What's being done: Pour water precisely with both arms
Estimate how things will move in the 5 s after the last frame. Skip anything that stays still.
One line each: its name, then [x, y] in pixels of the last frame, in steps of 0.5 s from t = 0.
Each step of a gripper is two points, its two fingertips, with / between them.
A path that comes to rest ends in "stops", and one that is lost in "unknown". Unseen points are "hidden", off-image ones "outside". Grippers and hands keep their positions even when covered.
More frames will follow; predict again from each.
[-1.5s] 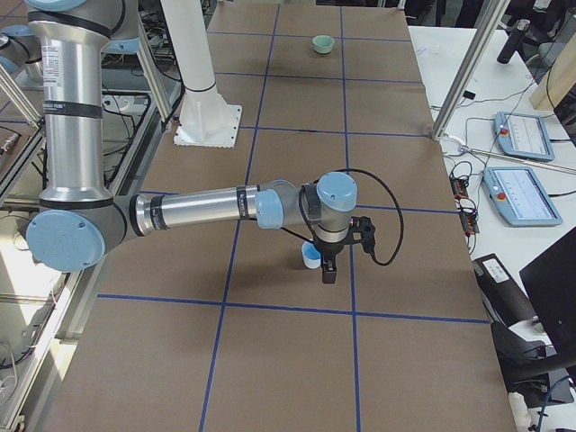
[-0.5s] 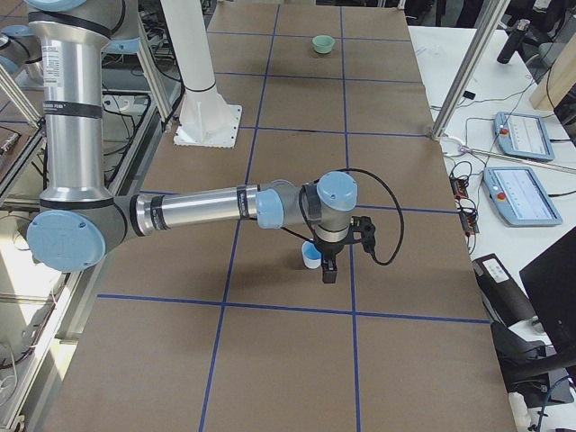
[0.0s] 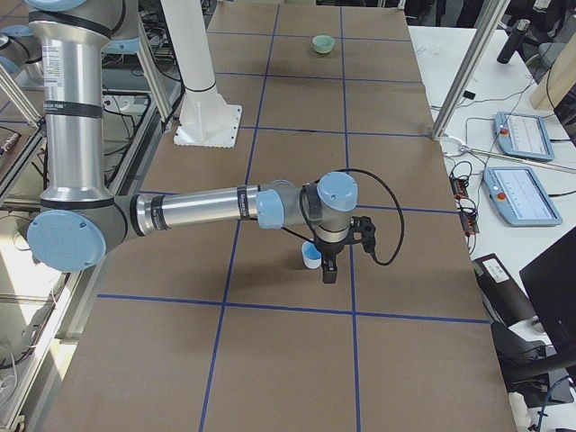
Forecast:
pale green bowl: [323, 44] [323, 44] [323, 44] [327, 45] [335, 48] [335, 63] [321, 95] [309, 122] [309, 126] stops
robot's left gripper: [320, 0]/[319, 7] [327, 22]/[325, 29] [326, 33]/[325, 41] [325, 40]/[324, 45] [330, 45]/[330, 45] [338, 60]/[338, 60] [321, 99]/[321, 100] [307, 118]/[307, 119] [307, 120]/[307, 121] [310, 113]/[313, 119] [317, 106]/[320, 112]
robot's right gripper: [324, 251]/[327, 280] [323, 261]/[327, 289] [328, 267]/[333, 296] [330, 262]/[336, 290] [330, 257]/[336, 285] [327, 246]/[334, 275] [322, 237]/[329, 266] [322, 234]/[329, 262] [320, 233]/[328, 262] [320, 233]/[328, 261] [309, 233]/[319, 260]

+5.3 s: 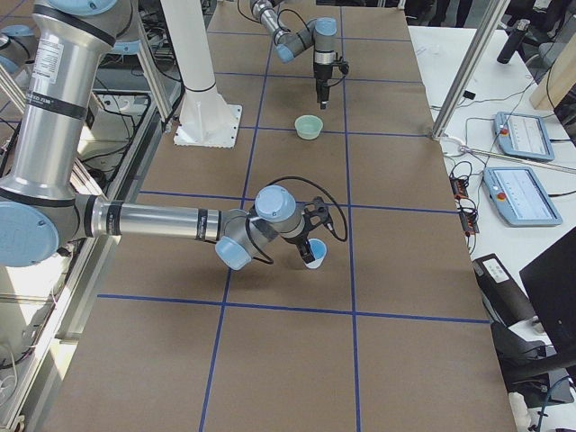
robot's right gripper: [299, 230]/[310, 255] [295, 240]/[307, 265] [295, 244]/[305, 267] [297, 245]/[307, 267] [300, 247]/[312, 268] [306, 245]/[317, 266] [308, 243]/[321, 263] stops

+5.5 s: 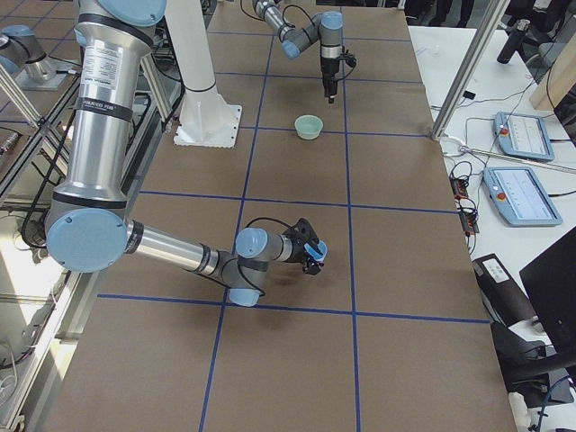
light blue cup: [315, 255] [315, 254] [317, 249] [324, 236] [330, 223] [344, 185] [337, 154] [325, 140] [313, 133] [303, 126] [301, 124]
robot's left gripper: [328, 98]/[331, 104] [327, 98]/[331, 104] [328, 98]/[331, 103] [328, 96]/[332, 102] [330, 93]/[334, 98] [335, 83]/[339, 88] [337, 70]/[341, 74] [338, 64]/[342, 68] [339, 57]/[341, 62] stops
robot's right gripper: [310, 244]/[322, 265] [311, 244]/[323, 265] [312, 246]/[323, 264] [314, 243]/[324, 258] [325, 221]/[335, 235] [341, 179]/[350, 192] [334, 150]/[343, 160] [312, 135]/[321, 144] [302, 128]/[311, 135] [299, 126]/[309, 131] [296, 124]/[306, 128]

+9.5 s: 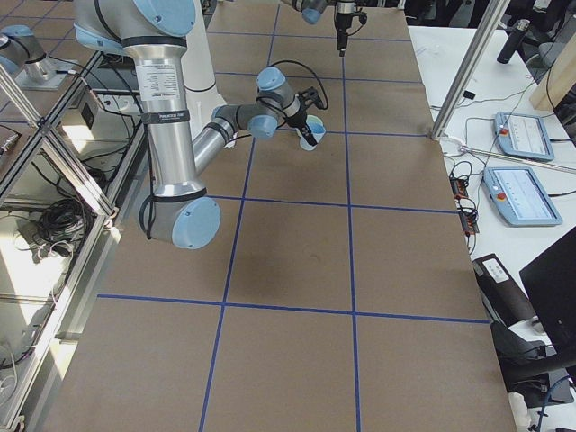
light blue cup: [311, 137] [313, 172] [314, 206] [315, 234] [317, 239] [319, 243] [319, 244] [319, 244] [317, 245] stops
robot's right gripper: [308, 133]/[315, 144] [315, 175]/[322, 190] [319, 207]/[325, 224] [311, 231]/[317, 248] [312, 236]/[318, 253] [317, 238]/[324, 254] [317, 237]/[324, 254] [316, 239]/[323, 255] [313, 239]/[322, 260] [308, 238]/[317, 260] [293, 245]/[303, 268]

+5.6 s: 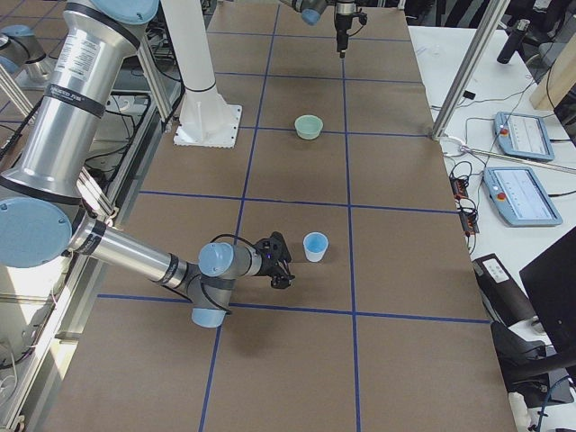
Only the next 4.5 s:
pale green bowl: [309, 127] [309, 127] [309, 127] [309, 127] [309, 127] [313, 122] [318, 117] [322, 85] [325, 57] [324, 46]
robot's left gripper: [339, 54]/[342, 59] [335, 69]/[339, 75] [322, 89]/[326, 98] [307, 109]/[309, 120] [305, 115]/[307, 124] [305, 120]/[306, 122] [315, 110]/[315, 110] [324, 76]/[324, 76] [325, 51]/[325, 52] [323, 41]/[323, 41]
robot's right gripper: [284, 252]/[294, 277] [307, 261]/[315, 289] [339, 269]/[348, 297] [358, 260]/[369, 288] [350, 260]/[366, 286] [346, 250]/[363, 275] [345, 248]/[362, 274] [341, 245]/[357, 271] stops

